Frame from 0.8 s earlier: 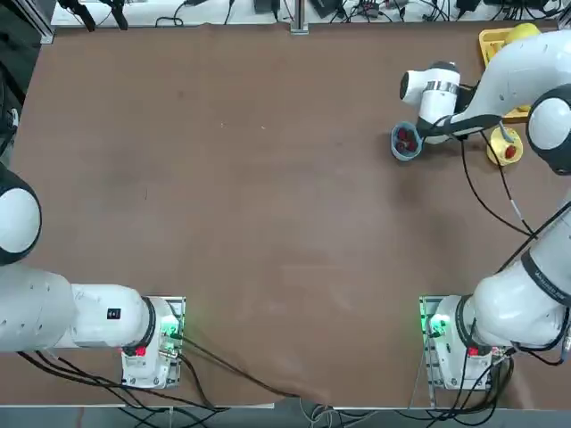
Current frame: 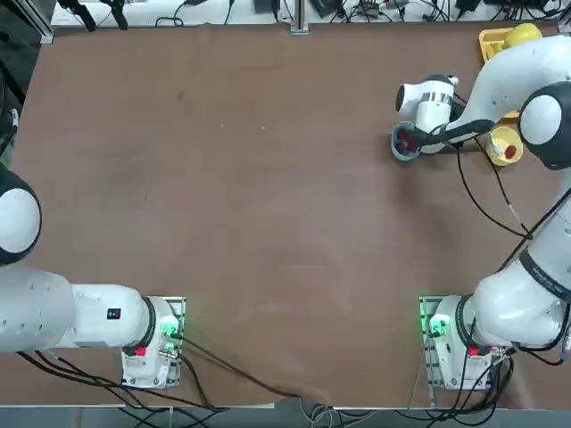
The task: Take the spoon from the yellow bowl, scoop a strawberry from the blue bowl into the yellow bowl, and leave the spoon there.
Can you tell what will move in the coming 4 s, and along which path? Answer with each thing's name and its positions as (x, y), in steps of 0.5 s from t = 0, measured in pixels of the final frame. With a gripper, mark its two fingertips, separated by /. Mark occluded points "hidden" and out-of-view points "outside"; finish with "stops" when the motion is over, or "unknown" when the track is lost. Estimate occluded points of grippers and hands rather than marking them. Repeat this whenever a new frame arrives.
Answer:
right gripper: (485, 135)/(491, 130) (483, 136)/(491, 128) (470, 128)/(488, 117) (458, 110)/(483, 97) (459, 84)/(486, 70) (472, 58)/(503, 44) (480, 36)/(514, 28) (480, 30)/(513, 28) (480, 28)/(512, 28)

